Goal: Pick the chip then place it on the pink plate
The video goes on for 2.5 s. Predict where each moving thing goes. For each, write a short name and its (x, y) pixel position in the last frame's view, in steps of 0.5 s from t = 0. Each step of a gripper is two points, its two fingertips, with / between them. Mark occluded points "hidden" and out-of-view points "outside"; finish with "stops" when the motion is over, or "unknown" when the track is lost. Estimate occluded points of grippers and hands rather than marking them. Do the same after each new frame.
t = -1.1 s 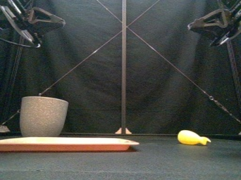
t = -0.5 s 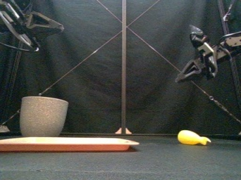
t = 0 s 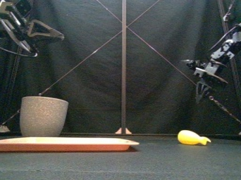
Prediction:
left gripper: (64, 37)/(63, 39) (62, 41)/(61, 44) (60, 47)/(58, 50) (60, 47)/(59, 50) (59, 49)/(58, 51) (58, 51)/(57, 53)
right gripper: (197, 102)/(198, 103) (202, 129)/(204, 129) (188, 113)/(199, 124) (196, 128)/(207, 136) (198, 136)/(208, 140) (198, 138)/(205, 138)

